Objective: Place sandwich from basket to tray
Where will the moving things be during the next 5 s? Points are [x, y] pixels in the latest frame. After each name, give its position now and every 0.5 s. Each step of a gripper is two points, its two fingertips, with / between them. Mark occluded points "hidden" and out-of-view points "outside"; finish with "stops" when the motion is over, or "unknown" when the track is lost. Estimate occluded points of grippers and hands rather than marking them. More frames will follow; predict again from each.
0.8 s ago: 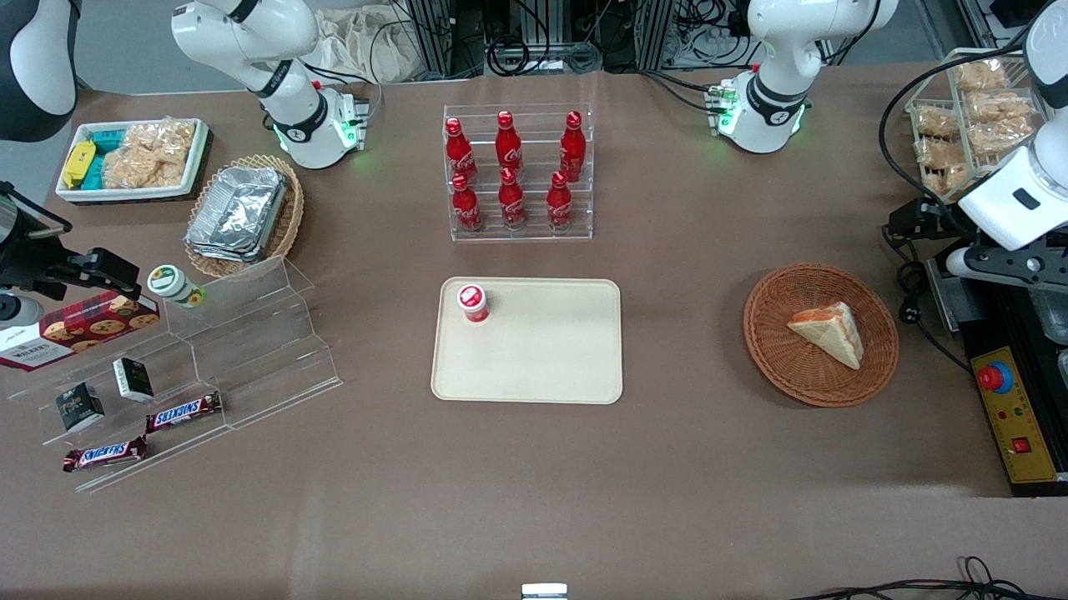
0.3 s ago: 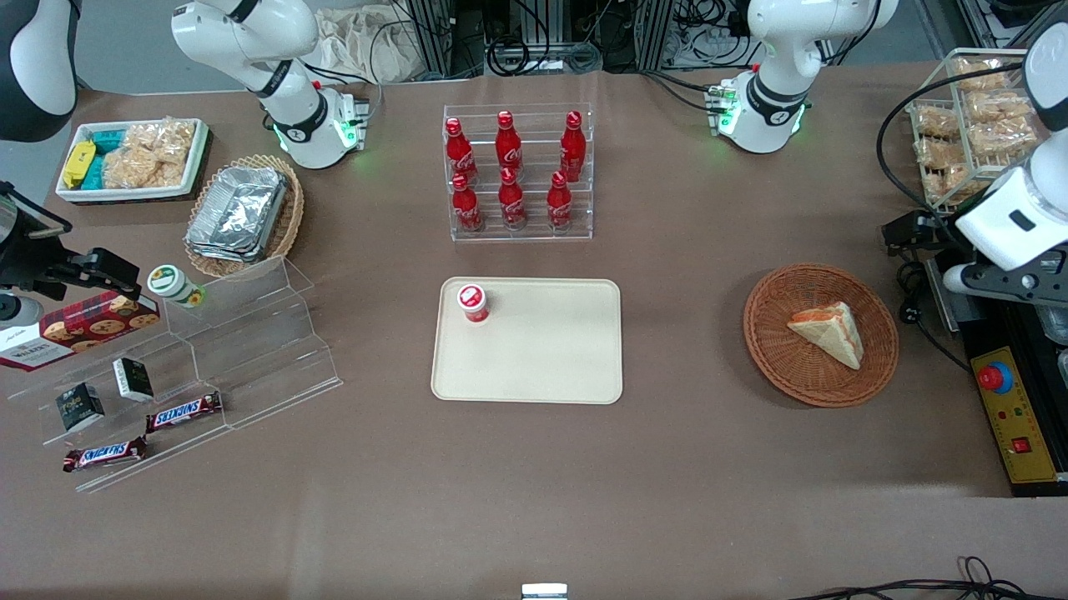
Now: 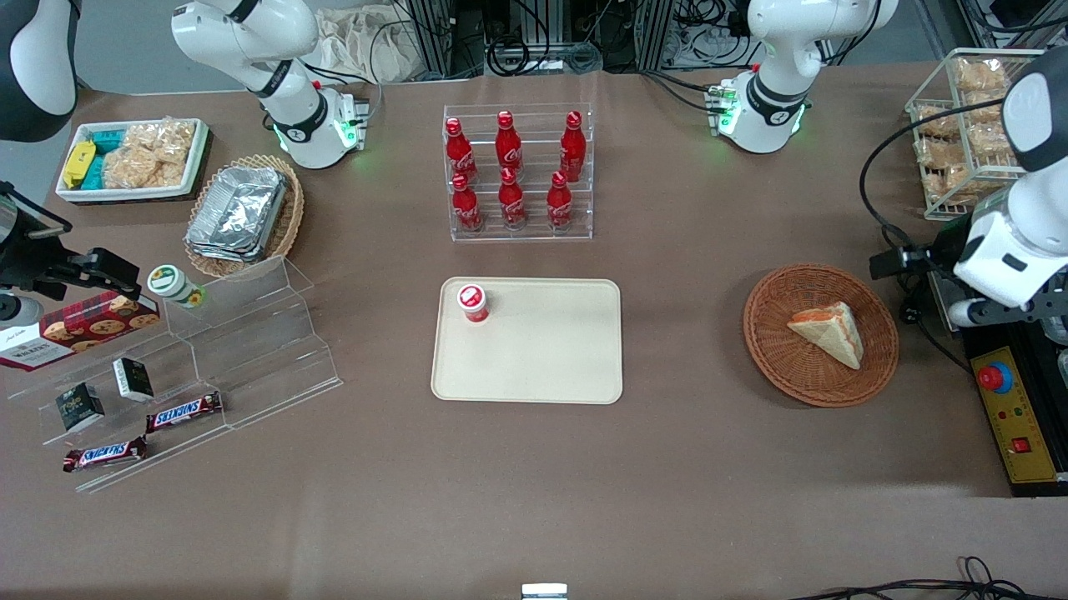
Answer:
triangular sandwich: [829, 333] [829, 333] [829, 333] [829, 334] [827, 337] [846, 341] [826, 322] [726, 328] hidden hidden hidden
gripper: [875, 283]/[935, 274] [847, 328]/[879, 295] [836, 332]/[861, 297] [835, 342]/[857, 308] [832, 350]/[847, 320] [857, 354]/[863, 341] [849, 328]/[857, 322] [718, 324]/[729, 323] [620, 357]/[629, 357] [583, 349]/[591, 349] [577, 351]/[610, 349]

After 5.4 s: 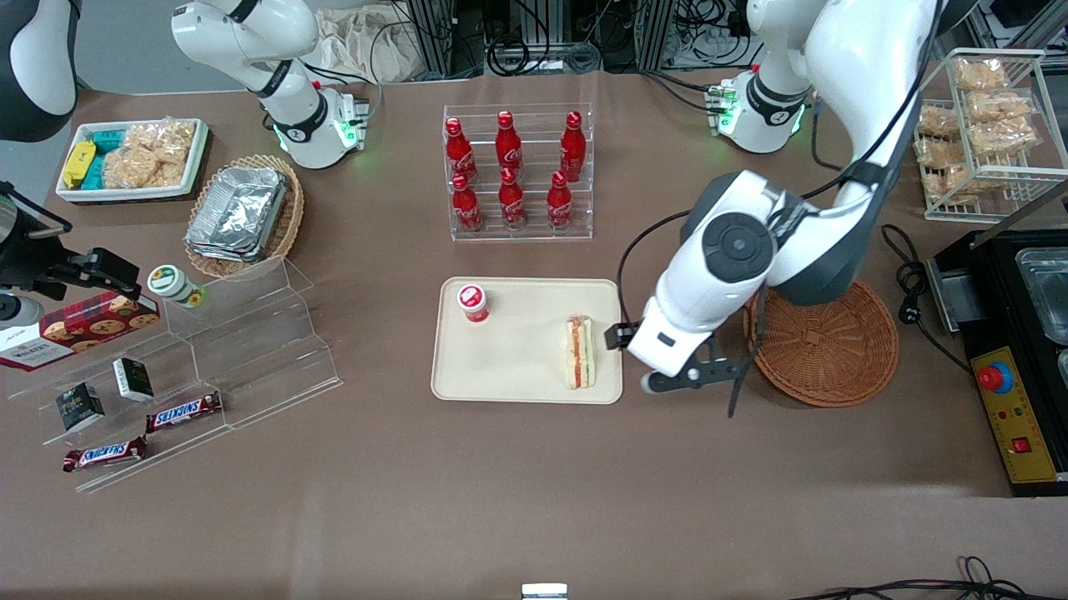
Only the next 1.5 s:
gripper: [619, 356]/[672, 347] [702, 345]/[759, 333] [824, 302]/[886, 304] [888, 282]/[953, 297]

